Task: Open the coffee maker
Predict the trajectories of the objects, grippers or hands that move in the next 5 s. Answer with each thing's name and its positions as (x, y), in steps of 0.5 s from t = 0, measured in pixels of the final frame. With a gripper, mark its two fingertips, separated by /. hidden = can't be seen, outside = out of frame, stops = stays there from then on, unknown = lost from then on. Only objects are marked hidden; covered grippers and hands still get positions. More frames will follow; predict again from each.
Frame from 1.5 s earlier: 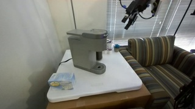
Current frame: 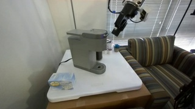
gripper: (116, 36)/(113, 35) (114, 38)/(113, 38) (111, 40)/(111, 40) (108, 39)/(108, 39) (108, 39)/(108, 39) (108, 38)/(108, 38) (108, 31)/(108, 31) (107, 30)/(107, 30) (107, 29)/(106, 29) (106, 27)/(106, 27) (106, 22)/(105, 22)

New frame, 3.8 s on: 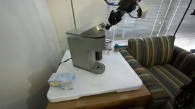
gripper: (107, 30)/(107, 30) (106, 28)/(106, 28) (106, 24)/(106, 24) (105, 21)/(105, 21) (101, 15)/(101, 15) (104, 15)/(104, 15) (112, 25)/(112, 25) (111, 30)/(111, 30) (105, 31)/(105, 31) (104, 31)/(104, 31) (102, 26)/(102, 26)

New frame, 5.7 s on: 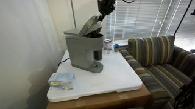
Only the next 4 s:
gripper: (100, 21)/(100, 21) (97, 18)/(97, 17) (95, 16)/(94, 16) (93, 16)/(93, 16) (97, 15)/(97, 15) (95, 12)/(95, 12) (95, 10)/(95, 10) (98, 8)/(97, 7) (102, 4)/(97, 0)

